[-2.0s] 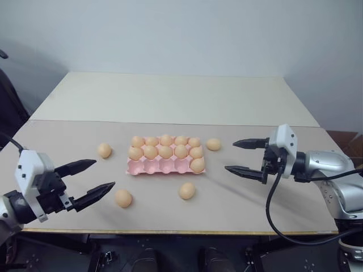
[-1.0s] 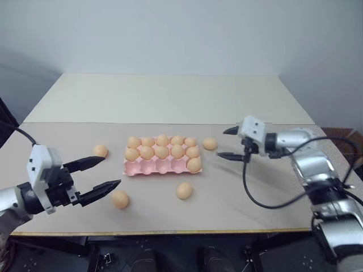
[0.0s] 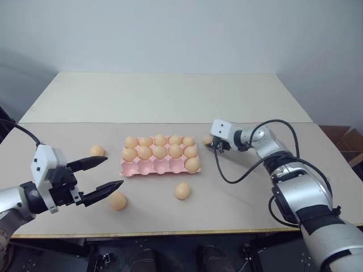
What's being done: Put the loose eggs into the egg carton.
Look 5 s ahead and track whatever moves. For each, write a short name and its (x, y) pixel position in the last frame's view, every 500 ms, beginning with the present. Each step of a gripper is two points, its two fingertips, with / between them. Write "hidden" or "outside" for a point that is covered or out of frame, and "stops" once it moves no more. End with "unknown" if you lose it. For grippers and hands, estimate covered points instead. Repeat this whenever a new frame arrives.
brown egg: (209, 141) (174, 147) (174, 159) (176, 164) (177, 164) (177, 164) (176, 164) (173, 164) hidden (176, 164) (174, 164)
brown egg: (182, 191) (182, 190) (182, 190) (183, 190) (183, 190) (183, 190) (182, 192) (170, 167) (158, 157) (161, 165) (159, 165)
left gripper: (108, 158)/(124, 181) (107, 156)/(122, 179) (103, 156)/(118, 178) (92, 162)/(109, 181) (86, 169)/(102, 191) (96, 165)/(111, 188) (97, 165)/(112, 188) (97, 165)/(112, 189) (92, 165)/(108, 188) (90, 165)/(105, 188) (84, 166)/(100, 188)
right gripper: (211, 135)/(205, 146) (172, 139)/(169, 152) (183, 146)/(179, 165) (213, 139)/(207, 166) (233, 162)/(229, 191) (185, 171)/(188, 199) (176, 183)/(179, 202) (163, 158)/(163, 176) (152, 147)/(152, 166) (179, 123)/(172, 151) (233, 158)/(230, 186)

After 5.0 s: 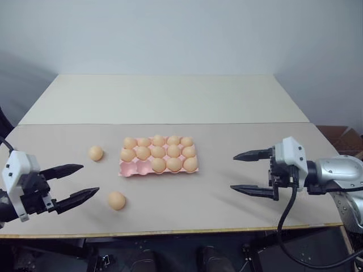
brown egg: (116, 201) (118, 199) (120, 199) (115, 189) (145, 157) (146, 164) stops
brown egg: (96, 153) (99, 152) (100, 151) (102, 151) (102, 151) hidden (103, 150) (103, 151) (102, 152) (102, 152) (96, 153)
left gripper: (84, 166)/(100, 188) (100, 185)/(111, 211) (120, 186)/(129, 210) (120, 180)/(126, 195) (147, 149)/(155, 162) (138, 145)/(149, 164) (91, 164)/(109, 184) (84, 164)/(104, 179) (89, 155)/(109, 164) (94, 147)/(113, 150) (88, 148)/(106, 150)
right gripper: (233, 158)/(230, 186) (234, 155)/(230, 184) (230, 155)/(226, 184) (231, 155)/(226, 185) (229, 151)/(223, 181) stops

